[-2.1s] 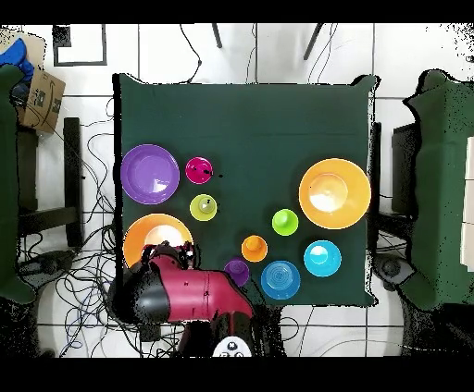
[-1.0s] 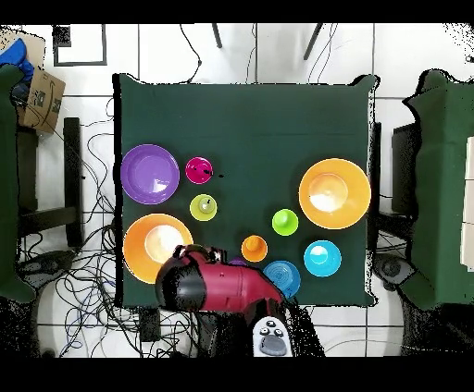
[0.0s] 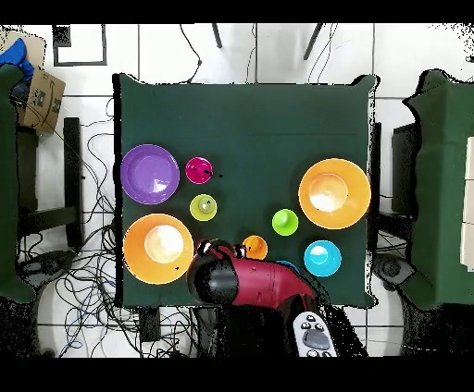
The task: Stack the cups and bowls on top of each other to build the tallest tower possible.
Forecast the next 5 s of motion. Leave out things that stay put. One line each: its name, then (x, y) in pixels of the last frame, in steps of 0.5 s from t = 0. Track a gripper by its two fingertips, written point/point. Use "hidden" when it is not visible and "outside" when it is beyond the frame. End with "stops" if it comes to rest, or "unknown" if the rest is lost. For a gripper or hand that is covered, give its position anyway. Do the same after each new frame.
gripper: (218, 241)/(233, 243) (226, 240)/(241, 242) (226, 242)/(241, 243) (226, 242)/(240, 243) (229, 247)/(243, 247) (236, 249)/(251, 250) (237, 248)/(251, 249) (233, 248)/(247, 248) (233, 250)/(247, 250) (234, 250)/(248, 251) (236, 253)/(249, 253)

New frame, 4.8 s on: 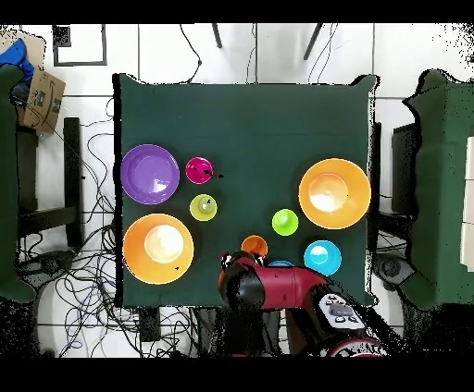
orange cup: (254, 249) (253, 250) (253, 253) (256, 257) (259, 258) (262, 254) (264, 245) (264, 242) (270, 239) (276, 235) (279, 233)
purple cup: hidden hidden hidden hidden (226, 285) hidden (236, 286) stops
darker blue bowl: (281, 280) (281, 280) (281, 280) (281, 280) (286, 283) (289, 285) (289, 285) (289, 285) hidden hidden hidden
gripper: (235, 252)/(249, 252) (235, 255)/(249, 256) (233, 258)/(247, 258) (234, 263)/(248, 263) (244, 262)/(245, 262) (249, 257)/(249, 257) (252, 249)/(252, 249) (250, 245)/(250, 245) (257, 243)/(257, 243) (263, 239)/(263, 239) (265, 238)/(265, 238)

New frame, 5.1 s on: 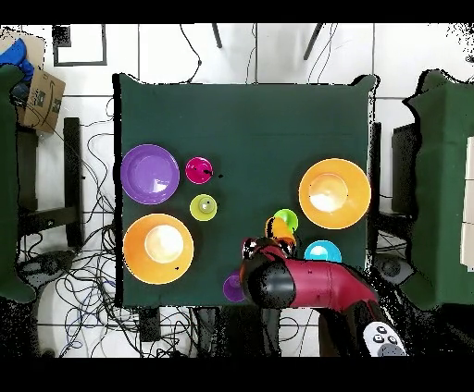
orange cup: (280, 232) (283, 232) (282, 236) (281, 238) (281, 239) (281, 238) (280, 236) (285, 244) (296, 246) (307, 242) (304, 238)
gripper: (266, 237)/(266, 237) (270, 236)/(270, 236) (268, 240)/(268, 240) (266, 242)/(266, 242) (266, 242)/(266, 242) (268, 242)/(268, 242) (266, 240)/(266, 240) (270, 246)/(270, 246) (286, 251)/(286, 251) (293, 246)/(293, 246) (291, 242)/(291, 242)

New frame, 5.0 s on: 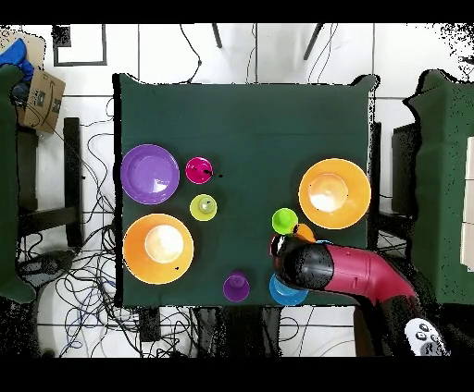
orange cup: (304, 238) (298, 234) (293, 232) (289, 231) (288, 229) (287, 223) (286, 216) (276, 217) (252, 213) stops
bright green cup: (284, 221) (285, 222) (285, 222) (285, 222) (285, 222) (285, 222) (285, 221) (275, 215) (264, 212) stops
gripper: (291, 242)/(291, 242) (285, 238)/(285, 238) (280, 235)/(280, 235) (276, 234)/(276, 234) (275, 231)/(275, 231) (274, 226)/(274, 226) (272, 219)/(272, 219) (265, 217)/(279, 220) (266, 215)/(281, 218) (271, 213)/(285, 216) (271, 213)/(286, 216)

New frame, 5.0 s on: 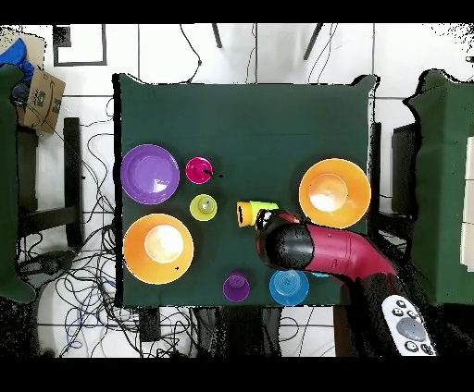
gripper: (271, 213)/(286, 216) (272, 211)/(286, 214) (276, 212)/(290, 216) (277, 214)/(290, 217) (281, 212)/(295, 216) (301, 208)/(315, 213) (315, 200)/(329, 206) (311, 196)/(326, 201) (310, 194)/(324, 200) (306, 195)/(320, 200) (302, 187)/(316, 193)

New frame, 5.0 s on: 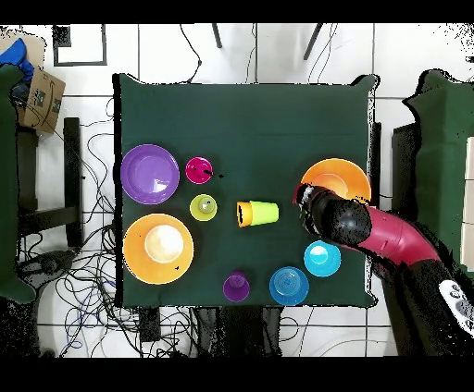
gripper: (302, 187)/(315, 193) (297, 183)/(310, 189) (292, 179)/(304, 184) (288, 177)/(300, 182) (286, 174)/(299, 179) (287, 174)/(300, 179) (292, 171)/(305, 175) (295, 168)/(308, 173) (295, 168)/(308, 173) (292, 170)/(305, 175) (293, 173)/(306, 178)

